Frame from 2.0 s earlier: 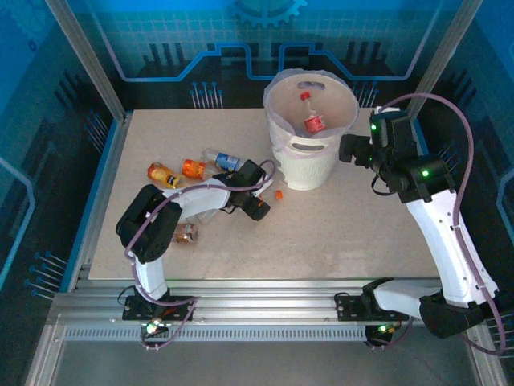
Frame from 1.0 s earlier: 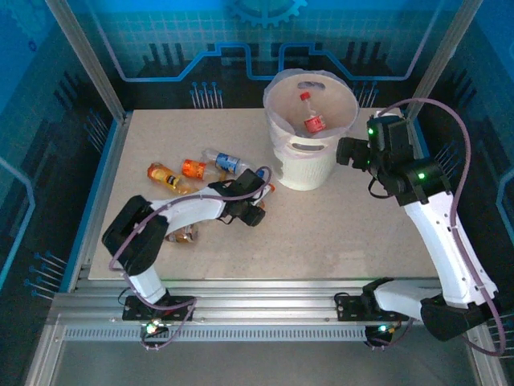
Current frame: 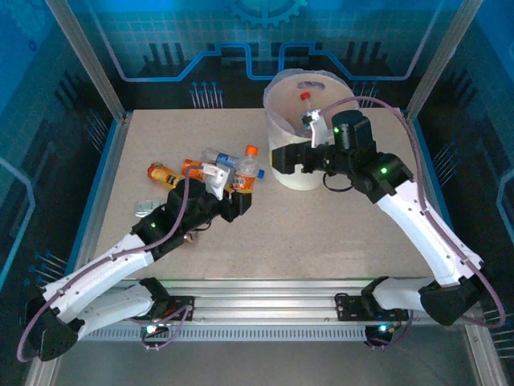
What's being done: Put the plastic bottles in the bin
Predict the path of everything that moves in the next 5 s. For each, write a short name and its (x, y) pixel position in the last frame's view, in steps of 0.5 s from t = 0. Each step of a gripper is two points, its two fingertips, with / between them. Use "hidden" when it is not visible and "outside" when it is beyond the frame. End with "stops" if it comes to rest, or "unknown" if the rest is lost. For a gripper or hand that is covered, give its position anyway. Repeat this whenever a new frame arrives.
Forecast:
clear bottle with orange cap and orange label: (245, 175) (250, 165) (256, 155) (266, 129) (294, 96) (317, 102) (320, 116) (319, 123) stops
robot's left gripper: (238, 184)/(251, 191) (251, 168)/(263, 176) (254, 160)/(267, 168) (246, 155)/(270, 170) (225, 163)/(251, 177) (218, 168)/(245, 180) (214, 170)/(242, 180) (206, 172)/(235, 177) (194, 177)/(224, 176) (180, 187)/(208, 180) (159, 217)/(181, 197)
robot's right gripper: (271, 155)/(293, 150) (245, 157)/(265, 151) (243, 154)/(255, 150) (244, 134)/(255, 130) (284, 89)/(299, 85) (309, 97)/(323, 92) (312, 109)/(326, 102) (307, 122)/(329, 111) (304, 121)/(331, 109) (305, 97)/(337, 89) (306, 117)/(337, 116)

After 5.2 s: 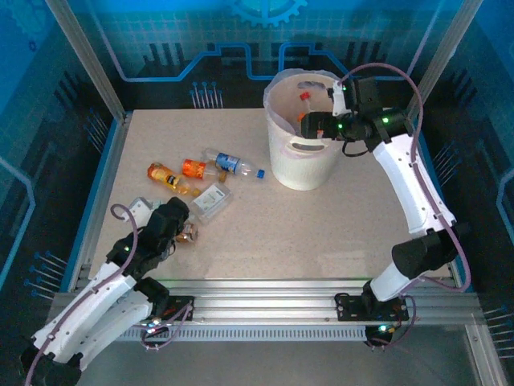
small brown bottle with cream cap: (177, 233) (177, 233) (177, 233) (177, 234) (175, 236) (171, 237) (165, 224) (173, 187) (225, 148) (260, 141) (273, 135)
robot's left gripper: (154, 226)/(175, 204) (158, 242)/(174, 216) (164, 244)/(177, 218) (167, 249)/(180, 223) (172, 253)/(183, 228) (172, 253)/(179, 235) (169, 239)/(175, 223) (173, 206)/(181, 194) (235, 161)/(246, 160) (266, 156)/(274, 158) (265, 152)/(280, 159)
robot's right gripper: (306, 127)/(336, 128) (307, 129)/(336, 130) (305, 130)/(334, 132) (305, 130)/(334, 132) (304, 129)/(333, 131) (303, 127)/(331, 130) (300, 127)/(328, 129) (297, 123)/(323, 123) (276, 124)/(298, 122) (250, 126)/(266, 121) (254, 126)/(261, 124)

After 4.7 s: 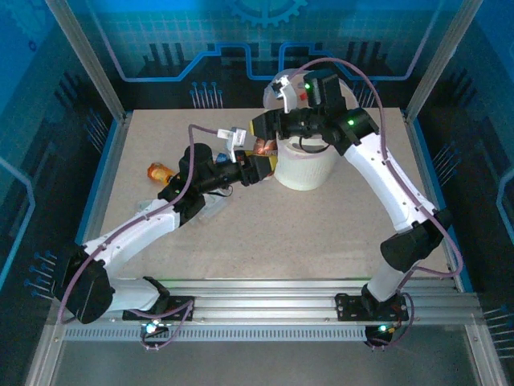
small brown bottle with cream cap: (266, 143) (277, 129) (288, 115) (300, 101) (300, 109) (300, 117) (299, 120) (297, 121) stops
robot's left gripper: (268, 156)/(276, 159) (260, 153)/(276, 159) (235, 161)/(255, 166) (221, 166)/(243, 169) (217, 169)/(240, 171) (213, 171)/(237, 172) (206, 175)/(229, 170) (178, 197)/(196, 178) (153, 217)/(164, 190) (149, 222)/(157, 195) (150, 221)/(157, 194)
robot's right gripper: (250, 127)/(261, 124) (260, 119)/(268, 116) (296, 66)/(306, 64) (294, 75)/(304, 75) (291, 92)/(300, 94) (293, 103)/(306, 106) (300, 98)/(328, 104) (308, 94)/(339, 98) (306, 111)/(336, 115) (302, 114)/(331, 117) (300, 115)/(329, 118)

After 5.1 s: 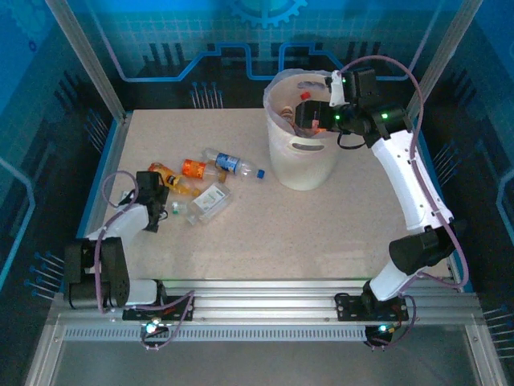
clear bottle with green neck band: (160, 208) (160, 208) (158, 207) (148, 192) (164, 171) (210, 145) (224, 139) (230, 138) (239, 129) (282, 102) (310, 88)
robot's left gripper: (151, 221)/(158, 194) (154, 221)/(160, 197) (153, 219)/(157, 200) (139, 202)/(144, 184) (160, 169)/(168, 154) (214, 137)/(225, 127) (227, 136)/(238, 127) (229, 135)/(240, 127) (211, 133)/(229, 122) (180, 140)/(201, 131) (182, 145)/(204, 135)
robot's right gripper: (299, 116)/(328, 118) (297, 118)/(326, 120) (297, 118)/(326, 120) (295, 121)/(323, 123) (291, 128)/(316, 127) (255, 152)/(272, 143) (231, 163)/(245, 153) (234, 161)/(241, 157) (238, 157)/(246, 153) (280, 120)/(290, 120) (299, 109)/(310, 111)

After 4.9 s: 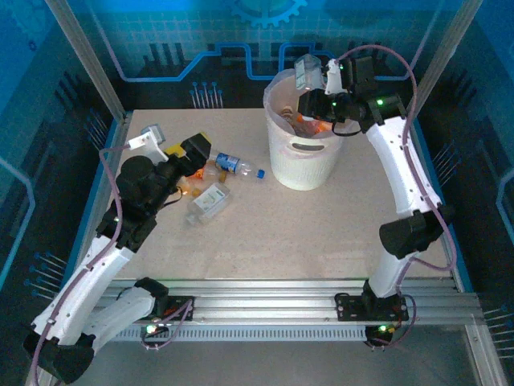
clear bottle with green neck band: (310, 87) (311, 93) (312, 98) (312, 103) (305, 105) (302, 107) (302, 106) (302, 106) (300, 106) (298, 107) (296, 109)
robot's left gripper: (182, 144)/(204, 134) (181, 147)/(204, 136) (182, 151)/(205, 139) (181, 155)/(204, 142) (182, 161)/(207, 148) (187, 167)/(213, 158) (193, 171)/(219, 164) (194, 173)/(221, 167) (197, 177)/(223, 172) (196, 190)/(224, 189) (196, 194)/(223, 201)
robot's right gripper: (300, 107)/(310, 109) (300, 117)/(310, 119) (305, 121)/(316, 123) (302, 121)/(320, 123) (293, 116)/(316, 120) (285, 111)/(305, 115) (297, 101)/(317, 103) (301, 96)/(319, 99) (292, 102)/(305, 105) (294, 103)/(315, 106) (312, 106)/(342, 110)

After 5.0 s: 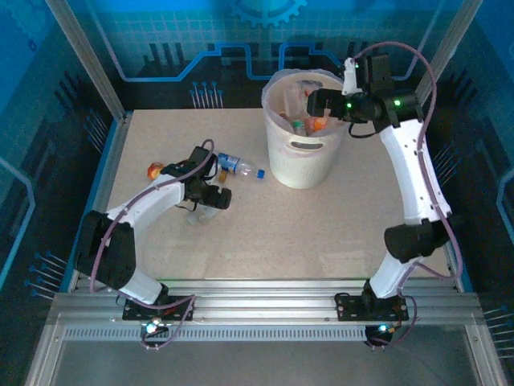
clear square bottle with white label: (210, 203) (210, 203) (212, 204) (217, 206) (222, 208) (226, 210) (227, 211) (227, 210) (228, 200) (233, 184) (236, 175)
robot's left gripper: (196, 195)/(223, 201) (195, 189)/(220, 199) (197, 193)/(221, 202) (205, 196)/(228, 205) (212, 199)/(234, 211) (209, 205)/(229, 221) (211, 209)/(230, 225) (212, 211)/(230, 226) (216, 201)/(233, 212) (220, 188)/(239, 198) (230, 180)/(247, 191)
robot's right gripper: (312, 106)/(342, 109) (331, 116)/(364, 119) (332, 118)/(365, 121) (331, 117)/(364, 121) (330, 118)/(363, 122) (327, 119)/(360, 123) (325, 118)/(357, 122) (324, 119)/(356, 123) (318, 124)/(348, 129) (285, 139)/(311, 140) (249, 154)/(272, 151)

